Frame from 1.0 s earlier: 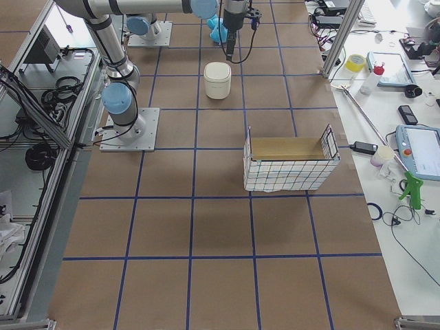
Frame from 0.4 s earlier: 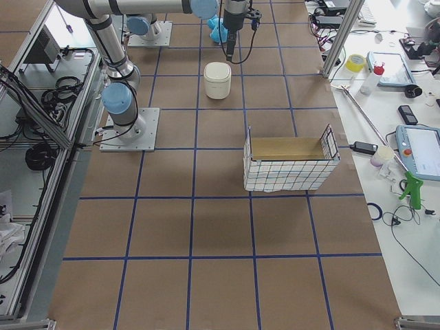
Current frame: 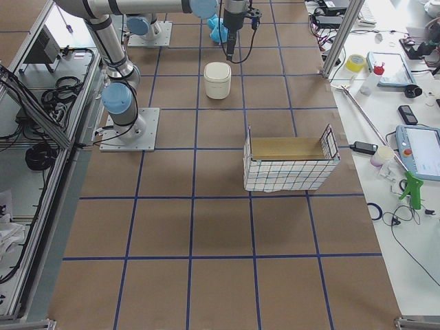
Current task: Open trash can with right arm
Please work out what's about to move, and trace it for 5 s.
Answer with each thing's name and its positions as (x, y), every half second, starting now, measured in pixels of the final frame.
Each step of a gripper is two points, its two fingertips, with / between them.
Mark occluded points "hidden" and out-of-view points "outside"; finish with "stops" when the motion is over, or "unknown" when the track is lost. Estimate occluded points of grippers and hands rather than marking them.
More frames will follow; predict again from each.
robot gripper: (230, 60)/(230, 58) (229, 60)/(229, 58) (228, 59)/(228, 57) (227, 59)/(227, 57) (223, 59)/(224, 57) (221, 64)/(222, 62) (220, 72)/(220, 70) (219, 76)/(219, 74) (218, 77)/(218, 75) (219, 77)/(219, 75) (224, 70)/(224, 68)

